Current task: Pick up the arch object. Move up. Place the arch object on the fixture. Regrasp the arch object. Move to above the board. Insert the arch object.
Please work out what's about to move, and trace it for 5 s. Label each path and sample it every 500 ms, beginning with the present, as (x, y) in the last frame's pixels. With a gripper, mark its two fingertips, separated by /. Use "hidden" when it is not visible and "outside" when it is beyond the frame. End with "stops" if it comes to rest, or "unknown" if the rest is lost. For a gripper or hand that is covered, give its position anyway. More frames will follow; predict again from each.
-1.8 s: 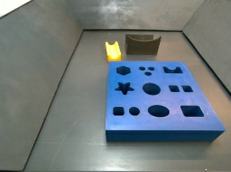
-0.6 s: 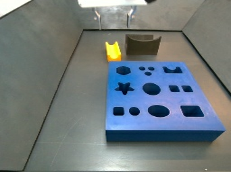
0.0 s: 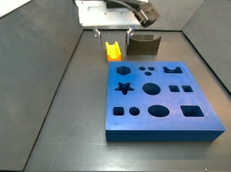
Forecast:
yellow arch block: (113, 51) (113, 51) (112, 52) (112, 51) (113, 51) (114, 50) (113, 44) (114, 33) (114, 21) (113, 7) hidden
gripper: (127, 44)/(103, 45) (126, 53)/(104, 54) (124, 59)/(102, 60) (118, 59)/(108, 60) (118, 59)/(108, 59) (118, 58)/(109, 59) (119, 52)/(109, 52) (120, 41)/(109, 42) (121, 28)/(109, 28) (121, 13)/(109, 14) outside

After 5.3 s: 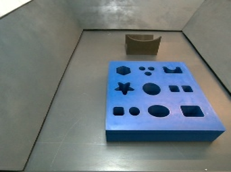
yellow arch block: hidden hidden hidden hidden (140, 3) (144, 4) (141, 18) (141, 30) (141, 36) (141, 39) (141, 39)
gripper: outside outside outside (143, 4)/(132, 5) (148, 4)/(136, 5) (152, 4)/(141, 5) (149, 19)/(139, 19) (148, 33)/(138, 33) (154, 37)/(135, 36) (158, 28)/(136, 27) (161, 13)/(137, 11)

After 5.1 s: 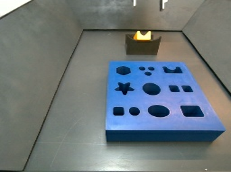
gripper: (161, 10)/(137, 9) (166, 1)/outside (165, 2)/outside (164, 2)/outside outside outside outside (157, 7)/(133, 5) (154, 21)/(132, 21) (153, 31)/(132, 32) (153, 35)/(132, 36)

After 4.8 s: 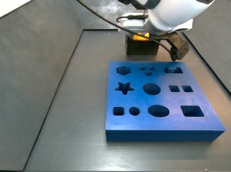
yellow arch block: (140, 39) (141, 35) (143, 24) (146, 12) (147, 4) hidden hidden hidden (111, 1) (110, 2) (117, 3)
gripper: (152, 35)/(132, 35) (147, 33)/(138, 33) (150, 21)/(140, 22) (153, 8)/(142, 8) outside outside outside outside outside outside outside

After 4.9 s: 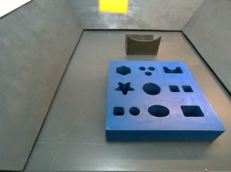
yellow arch block: (114, 3) (132, 4) (142, 5) (151, 7) (160, 9) (167, 12) (174, 15) (178, 19) (183, 24) (183, 39) (181, 47)
gripper: outside outside outside outside outside outside outside/(165, 1) (187, 6)/(170, 7) (190, 12)/(174, 13) (190, 27)/(175, 29) (192, 34)/(178, 37)

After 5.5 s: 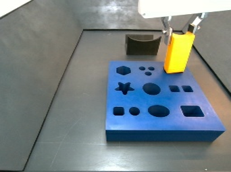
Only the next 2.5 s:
yellow arch block: (179, 53) (179, 53) (179, 53) (177, 57) (176, 61) (174, 66)
gripper: (186, 42)/(172, 44) (188, 42)/(173, 44) (186, 43)/(172, 44) (185, 42)/(171, 43) (183, 47)/(170, 48) (181, 58)/(168, 59)

